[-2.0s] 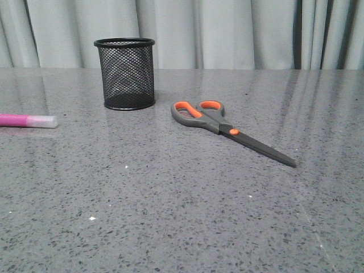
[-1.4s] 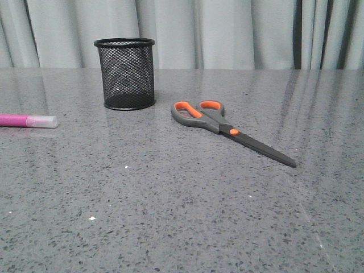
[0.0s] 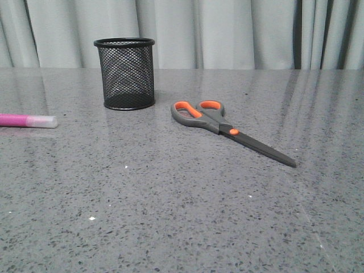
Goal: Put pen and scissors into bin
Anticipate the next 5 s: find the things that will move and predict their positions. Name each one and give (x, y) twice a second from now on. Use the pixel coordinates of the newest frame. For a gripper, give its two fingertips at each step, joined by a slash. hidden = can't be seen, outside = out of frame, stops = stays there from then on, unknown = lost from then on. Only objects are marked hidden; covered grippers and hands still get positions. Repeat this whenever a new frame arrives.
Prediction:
robot's left gripper: outside outside outside outside outside outside outside (5, 108)/(1, 120) (37, 124)/(29, 139) (35, 130)/(26, 144) (31, 134)/(21, 146)

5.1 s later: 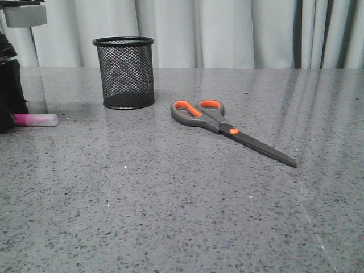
pink pen with clear cap: (10, 119) (15, 117) (41, 51) (80, 31) (119, 11) (135, 13) (135, 29) (134, 56) (131, 62) stops
robot's left gripper: (31, 135)/(20, 146) (29, 135)/(26, 138) (60, 72)/(60, 74) outside outside (152, 25)/(154, 24) (148, 42)/(150, 42) (147, 42)/(151, 43) outside outside outside

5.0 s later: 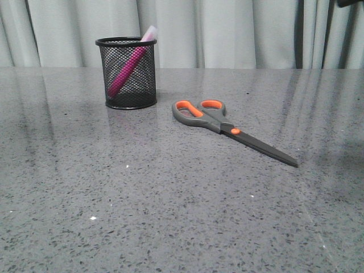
grey and orange scissors: (227, 129) (227, 129) (227, 129) (227, 129) (227, 129) (227, 129) (227, 129) (227, 129) (227, 129) (226, 117) (209, 71)
robot's right gripper: outside (255, 11)/(277, 26) (218, 61)/(239, 66) (226, 91)/(249, 87) (215, 94)/(241, 90) (203, 121)/(233, 115) (197, 127)/(226, 121) (196, 129)/(224, 122) (199, 134)/(226, 123) (210, 132)/(222, 127) (181, 30)/(195, 29)

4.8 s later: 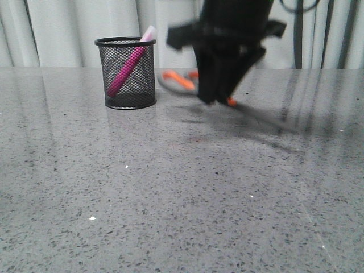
grey and orange scissors: (224, 99) (187, 28) (153, 0) (133, 0) (131, 4) (130, 15) (134, 28) (133, 34) (127, 44) (125, 50) (125, 50)
robot's right gripper: (204, 106)/(216, 102) outside outside outside outside outside (124, 17)/(139, 18) (121, 15)/(136, 16) (114, 13)/(140, 14) (114, 1)/(141, 3) outside

